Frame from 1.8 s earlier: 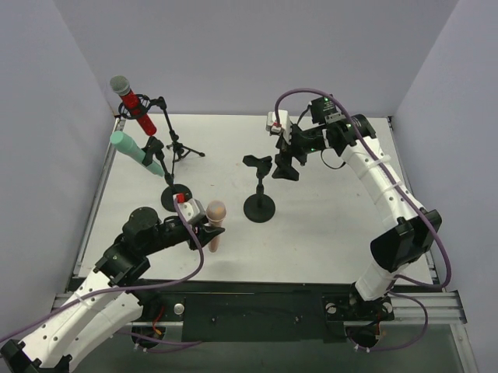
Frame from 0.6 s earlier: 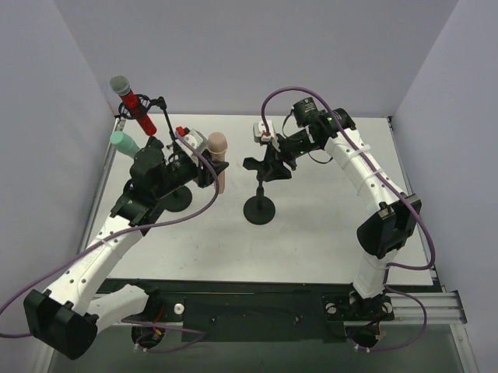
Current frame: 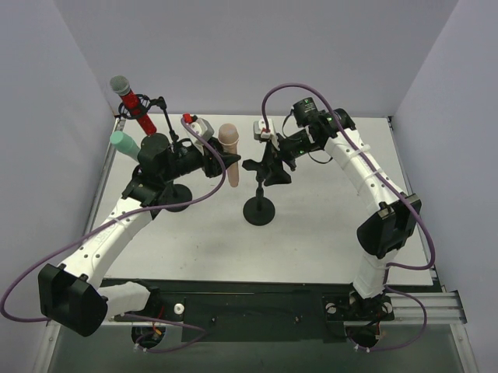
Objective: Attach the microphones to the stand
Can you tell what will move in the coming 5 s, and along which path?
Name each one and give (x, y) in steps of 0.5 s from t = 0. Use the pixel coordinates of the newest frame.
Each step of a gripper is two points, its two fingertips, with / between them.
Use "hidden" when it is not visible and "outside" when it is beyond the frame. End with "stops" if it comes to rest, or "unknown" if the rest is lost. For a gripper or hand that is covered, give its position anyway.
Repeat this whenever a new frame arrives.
pink microphone: (230, 152) (230, 152) (236, 150) (241, 149) (245, 147) (247, 148) (250, 147) (251, 149) (255, 154) (258, 157) (253, 160)
robot's left gripper: (234, 146)/(240, 155) (234, 146)/(240, 155) (241, 141)/(246, 150) (250, 144)/(255, 153) (251, 143)/(255, 152) (253, 145)/(257, 154) (255, 144)/(259, 153) (257, 145)/(261, 155) (260, 150)/(263, 160) (264, 153)/(267, 163) (252, 144)/(263, 163)
robot's right gripper: (264, 184)/(262, 164) (259, 175)/(259, 170) (261, 179)/(260, 170) (263, 179)/(263, 170) (263, 181)/(263, 170) (263, 180)/(262, 172) (264, 180)/(263, 171) (263, 183)/(263, 172) (263, 180)/(263, 173) (264, 187)/(263, 172) (271, 198)/(270, 179)

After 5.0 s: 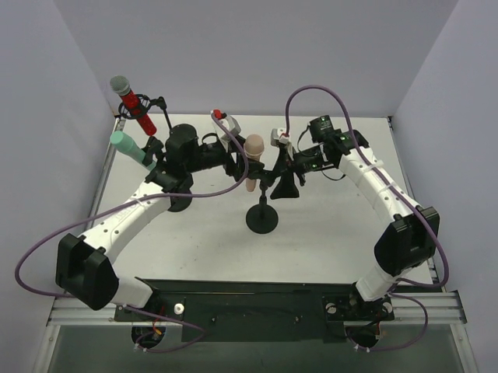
pink microphone: (253, 160) (252, 161) (252, 161) (252, 161) (252, 161) (253, 160) (254, 158) (252, 156) (192, 124) (185, 133) (187, 132)
black round-base microphone stand: (262, 205) (262, 205) (262, 205) (262, 205) (262, 205) (263, 204) (264, 204) (258, 201) (207, 172) stops
robot's left gripper: (254, 145)/(264, 164) (236, 145)/(250, 165) (218, 184)/(234, 201) (239, 205)/(256, 223) (245, 200)/(263, 216) (254, 196)/(268, 208) (263, 189)/(272, 194) (263, 186)/(264, 186) (205, 155)/(207, 155) (206, 158)/(216, 161) (201, 168)/(215, 172)
robot's right gripper: (270, 197)/(270, 178) (274, 202)/(275, 185) (276, 192)/(281, 177) (281, 189)/(287, 173) (283, 193)/(288, 178) stops

